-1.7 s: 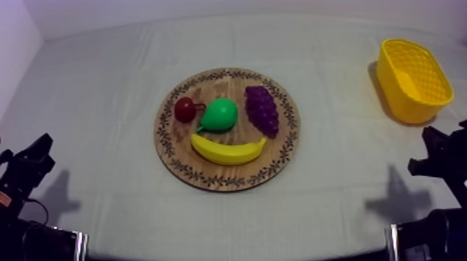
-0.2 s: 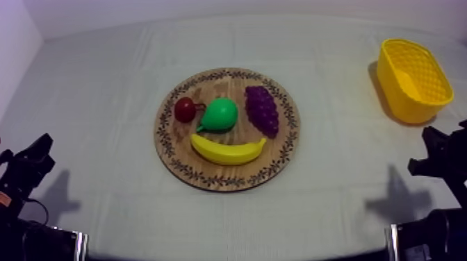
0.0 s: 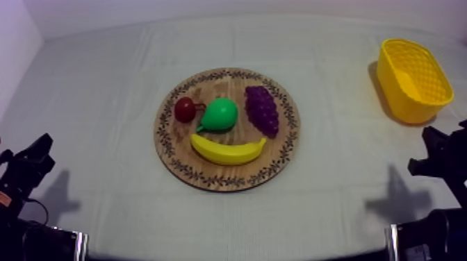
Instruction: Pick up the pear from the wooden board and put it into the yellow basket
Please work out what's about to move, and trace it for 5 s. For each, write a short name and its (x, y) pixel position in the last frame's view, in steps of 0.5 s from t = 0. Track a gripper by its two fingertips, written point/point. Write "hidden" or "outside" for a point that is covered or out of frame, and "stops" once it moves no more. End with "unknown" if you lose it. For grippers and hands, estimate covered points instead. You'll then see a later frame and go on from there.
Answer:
robot's right gripper: (426, 134)/(427, 134) (426, 134)/(427, 134) (425, 134)/(425, 134) (439, 93)/(440, 93) (396, 7)/(396, 7) (338, 3)/(338, 3) (296, 39)/(297, 36) (280, 97)/(279, 74) (260, 122)/(258, 77) (238, 133)/(236, 89) (226, 130)/(228, 89)

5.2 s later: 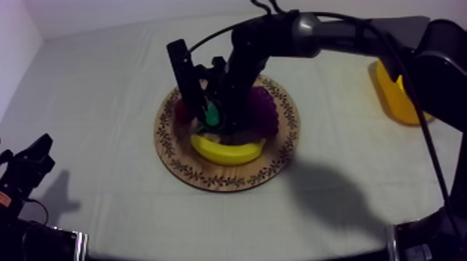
green toy pear: (220, 115) (219, 116) (223, 87) (243, 15) hidden hidden (414, 67) (415, 79) (413, 91) (411, 98) (411, 98)
robot's right gripper: (227, 131)/(228, 91) (229, 125)/(230, 97) (233, 114)/(235, 88) (272, 5)/outside outside (405, 31)/(427, 37) (399, 69)/(421, 74) (400, 82)/(422, 86) (397, 83)/(425, 88) (415, 67)/(422, 68) (426, 66)/(426, 66)

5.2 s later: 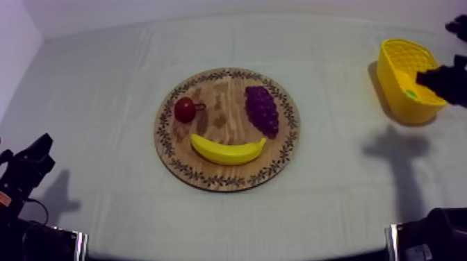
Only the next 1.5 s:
robot's right gripper: (427, 83)/(428, 83) (420, 134)/(422, 133) (419, 137)/(430, 135) (424, 135)/(425, 135)

